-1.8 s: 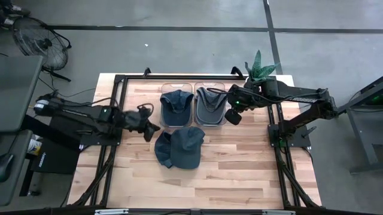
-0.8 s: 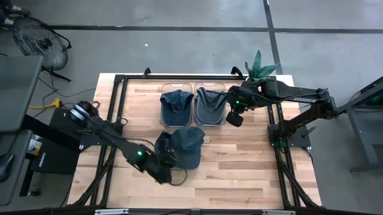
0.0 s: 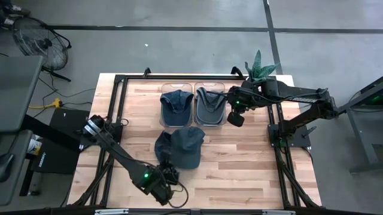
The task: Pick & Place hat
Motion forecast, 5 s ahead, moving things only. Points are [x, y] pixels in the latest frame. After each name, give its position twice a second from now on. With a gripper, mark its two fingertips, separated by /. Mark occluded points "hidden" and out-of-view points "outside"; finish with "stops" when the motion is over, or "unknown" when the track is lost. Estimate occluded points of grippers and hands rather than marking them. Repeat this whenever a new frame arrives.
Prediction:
dark teal baseball cap: [187, 148] [187, 148] [187, 148] [187, 148] [187, 148] [187, 148] [187, 148] [189, 148] [190, 146] [194, 141] [199, 132]
robot's left gripper: [175, 165]/[175, 165] [174, 172]/[174, 172] [180, 173]/[180, 173] [183, 176]/[183, 176] [187, 175]/[187, 175] [188, 163]/[185, 172] [187, 158]/[184, 167] [189, 157]/[188, 159] [193, 157]/[193, 157] [189, 146]/[189, 146] [189, 141]/[189, 141]
robot's right gripper: [232, 106]/[232, 106] [233, 125]/[233, 125] [231, 154]/[231, 154] [233, 160]/[233, 160] [232, 159]/[232, 159] [232, 158]/[232, 158] [232, 157]/[232, 157] [231, 155]/[231, 155] [230, 153]/[231, 153] [232, 158]/[232, 158] [233, 165]/[233, 165]

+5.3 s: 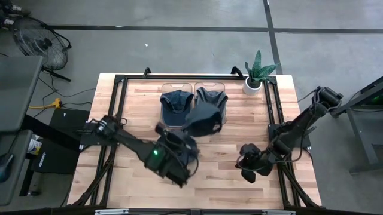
dark teal baseball cap: [202, 120] [205, 95] [205, 91] [207, 96] [206, 96] [204, 91] [200, 84] stops
robot's left gripper: [189, 125]/[189, 125] [182, 97]/[182, 97] [181, 93]/[181, 93] [187, 106]/[187, 106] [191, 109]/[191, 109] [188, 105]/[188, 105] [185, 98]/[185, 98] stops
robot's right gripper: [236, 168]/[236, 168] [233, 160]/[233, 160] [236, 158]/[236, 158] [239, 159]/[239, 159] [240, 162]/[240, 162] [237, 153]/[237, 153] [236, 114]/[237, 114] [218, 104]/[220, 107] [209, 95]/[210, 99] [206, 95]/[207, 99] [204, 96]/[205, 98]

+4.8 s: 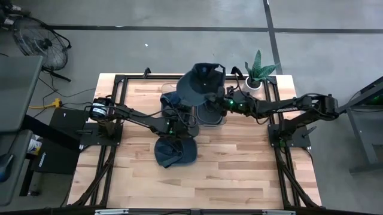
dark teal baseball cap: [201, 84] [201, 84] [200, 84] [199, 84] [197, 84] [191, 87] [184, 92] [180, 95] [175, 98] [176, 102] [177, 106]
robot's left gripper: [186, 96]/[186, 96] [186, 97]/[186, 97] [194, 104]/[195, 101] [193, 99]/[199, 97] [159, 89]/[166, 89] [143, 85]/[151, 85] [138, 83]/[146, 84] [127, 80]/[136, 81] [118, 78]/[127, 78] [118, 83]/[126, 83] [120, 83]/[128, 84]
robot's right gripper: [204, 97]/[205, 100] [204, 97]/[204, 97] [204, 97]/[204, 97] [206, 93]/[206, 93] [205, 97]/[205, 97] [204, 92]/[204, 92] [198, 94]/[198, 94] [189, 100]/[189, 100] [186, 98]/[186, 98] [186, 104]/[186, 104] [190, 107]/[190, 107]

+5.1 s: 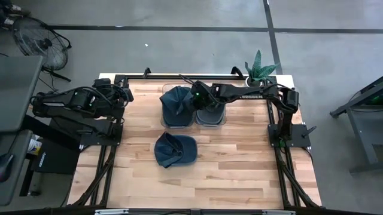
robot's left gripper: [120, 84]/[128, 84] [123, 85]/[131, 85] [124, 85]/[131, 86] [124, 85]/[131, 86] [124, 86]/[131, 86] [124, 86]/[131, 86] [124, 87]/[132, 87] [124, 87]/[132, 87] [124, 88]/[132, 88] [129, 94]/[136, 95] [155, 125]/[159, 128]
robot's right gripper: [189, 108]/[189, 108] [189, 109]/[189, 109] [189, 109]/[189, 109] [189, 110]/[189, 110] [187, 111]/[191, 110] [188, 107]/[194, 105] [190, 109]/[196, 107] [197, 103]/[202, 101] [202, 116]/[206, 111] [208, 137]/[212, 130] [202, 146]/[205, 141]

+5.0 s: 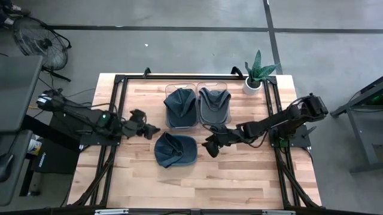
navy blue baseball cap: [175, 149] [175, 149] [175, 149] [175, 149] [175, 149] [174, 149] [174, 150] [174, 153] [174, 155] [176, 160] [179, 162]
robot's left gripper: [155, 125]/[159, 128] [156, 142]/[160, 145] [160, 150]/[165, 154] [161, 156]/[165, 159] [159, 157]/[164, 160] [154, 156]/[159, 160] [154, 156]/[159, 160] [155, 156]/[160, 160] [155, 156]/[160, 160] [156, 157]/[161, 161] [156, 148]/[161, 153]
robot's right gripper: [202, 146]/[205, 141] [201, 141]/[204, 136] [203, 153]/[205, 147] [196, 150]/[199, 145] [190, 145]/[193, 140] [191, 146]/[194, 141] [190, 143]/[193, 137] [185, 146]/[188, 141] [182, 155]/[184, 151] [185, 158]/[185, 158] [190, 162]/[190, 162]

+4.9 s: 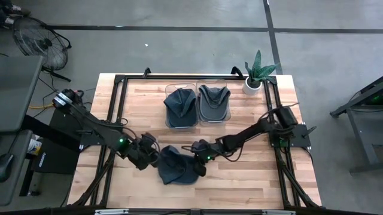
navy blue baseball cap: [178, 165] [181, 150] [190, 113] [190, 95] [190, 88] [189, 90] [189, 91] [189, 90] [187, 90] [182, 94] [181, 98]
robot's left gripper: [156, 151]/[161, 156] [159, 137]/[165, 141] [161, 119]/[167, 123] [167, 111]/[173, 111] [176, 106]/[181, 107] [177, 100]/[183, 101] [177, 97]/[180, 98] [178, 97]/[178, 97] [176, 96]/[176, 96] [167, 94]/[167, 94] [166, 93]/[167, 93]
robot's right gripper: [189, 163]/[189, 163] [194, 150]/[194, 149] [206, 119]/[206, 119] [207, 101]/[207, 101] [206, 95]/[206, 95] [205, 97]/[205, 96] [204, 97]/[205, 97] [204, 98]/[205, 97] [209, 97]/[212, 94] [225, 99]/[229, 95] [224, 105]/[229, 101]

